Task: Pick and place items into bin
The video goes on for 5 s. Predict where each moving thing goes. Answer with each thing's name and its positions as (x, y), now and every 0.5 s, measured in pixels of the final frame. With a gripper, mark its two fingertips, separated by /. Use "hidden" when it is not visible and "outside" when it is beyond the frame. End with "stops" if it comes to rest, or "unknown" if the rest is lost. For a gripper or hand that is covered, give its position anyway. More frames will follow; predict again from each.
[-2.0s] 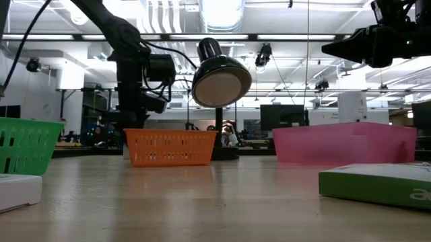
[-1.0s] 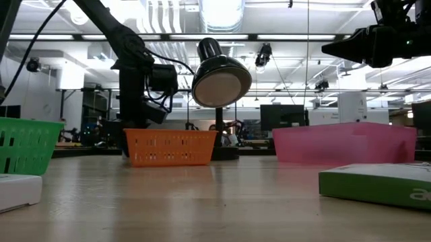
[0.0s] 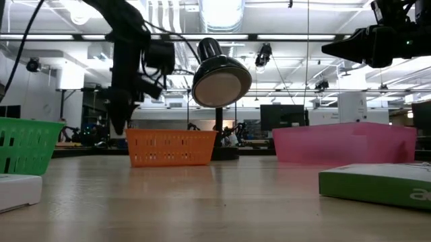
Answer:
small white box: (118, 129) (83, 108) (48, 87) (13, 66) (7, 86) hidden hidden hidden hidden hidden hidden
robot's left gripper: (125, 131)/(122, 133) (111, 108)/(109, 107) (78, 87)/(77, 81) (19, 74)/(26, 66) (10, 94)/(15, 90) outside outside outside outside (49, 95)/(55, 86) (177, 44)/(180, 35)

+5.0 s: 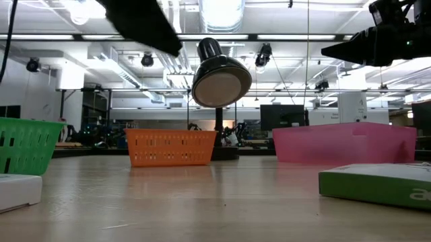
robot's left gripper: (177, 44)/(180, 35) (200, 26)/(201, 27) (190, 46)/(190, 46) (191, 45)/(191, 45) (191, 46)/(191, 46) (204, 8)/(201, 4) (223, 4)/outside (278, 46)/(278, 28) (283, 75)/(286, 63) (289, 109)/(292, 95) (295, 106)/(314, 63)
robot's right gripper: (319, 53)/(319, 53) (319, 53)/(319, 53) outside/(378, 2) (360, 3)/(359, 3) (365, 8)/(365, 8) outside outside outside outside outside outside

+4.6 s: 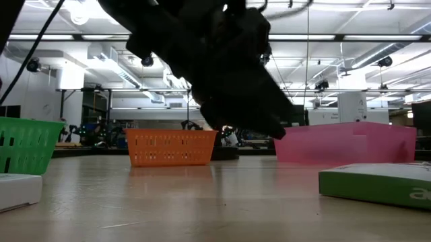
green and white Acer box: (391, 184) (391, 184) (391, 184) (391, 184) (387, 184) (380, 183) (368, 176) (364, 151) (363, 139) (366, 151) (372, 173)
robot's left gripper: (292, 111)/(300, 88) (294, 108)/(314, 66) (316, 151)/(341, 111) (313, 159)/(339, 118) (308, 158)/(336, 111) (309, 158)/(337, 111) (307, 211)/(340, 169) (313, 201)/(347, 154) (310, 204)/(344, 162) (314, 200)/(347, 158) (318, 196)/(350, 154)
robot's right gripper: outside outside outside outside outside outside outside (420, 160)/(420, 160) (378, 89)/(378, 89) outside outside

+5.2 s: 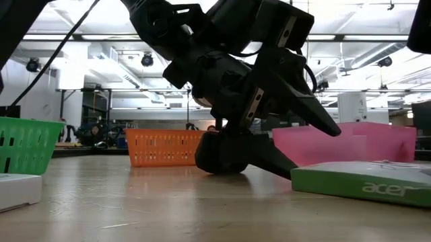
green and white Acer box: (374, 182) (374, 180) (375, 178) (372, 164) (371, 154) (373, 159) (376, 173) (377, 176) (378, 180) (377, 175) (372, 156)
robot's left gripper: (319, 195)/(350, 153) (323, 192)/(353, 148) (326, 191)/(357, 150) (319, 200)/(350, 164) (318, 220)/(343, 196) stops
robot's right gripper: outside outside outside outside outside outside/(429, 110) outside/(426, 123) outside outside outside/(410, 128) outside/(388, 82)

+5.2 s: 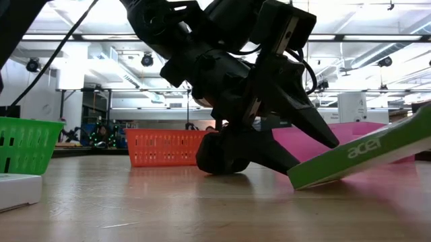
green and white Acer box: (371, 150) (370, 143) (371, 146) (377, 168) (374, 181) (364, 149) (362, 147) (368, 165) (370, 164) (375, 169) (377, 168)
robot's left gripper: (320, 219)/(344, 194) (322, 217)/(346, 191) (325, 209)/(348, 182) (329, 183)/(352, 154) (324, 188)/(346, 160) (325, 187)/(347, 159) (322, 182)/(342, 151) (328, 173)/(345, 142) (333, 165)/(345, 130) (337, 161)/(342, 147) (350, 148)/(354, 135)
robot's right gripper: (430, 115)/(382, 73) (402, 96)/(368, 53) (386, 84)/(359, 40) (424, 176)/(373, 137) (418, 177)/(364, 137) (391, 120)/(344, 82) (377, 118)/(338, 81) (414, 148)/(359, 107) (411, 144)/(357, 104) (419, 148)/(361, 108) outside/(379, 123)

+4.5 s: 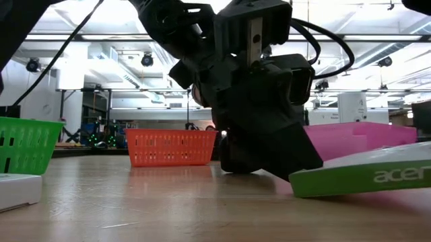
green and white Acer box: (375, 169) (377, 168) (380, 166) (382, 165) (388, 119) (416, 156) (423, 167) stops
robot's left gripper: (337, 161)/(342, 147) (350, 148)/(354, 135) (360, 133)/(363, 118) (357, 136)/(360, 122) (370, 120)/(373, 105) (386, 91)/(388, 73) (379, 104)/(382, 87) (382, 108)/(385, 94) (393, 98)/(398, 86) (415, 76)/(423, 66) outside
robot's right gripper: (419, 148)/(361, 108) outside/(379, 123) outside/(385, 133) (429, 136)/(412, 127) (353, 44)/(348, 39) (353, 81)/(350, 78) (411, 77)/(389, 70) outside outside outside outside

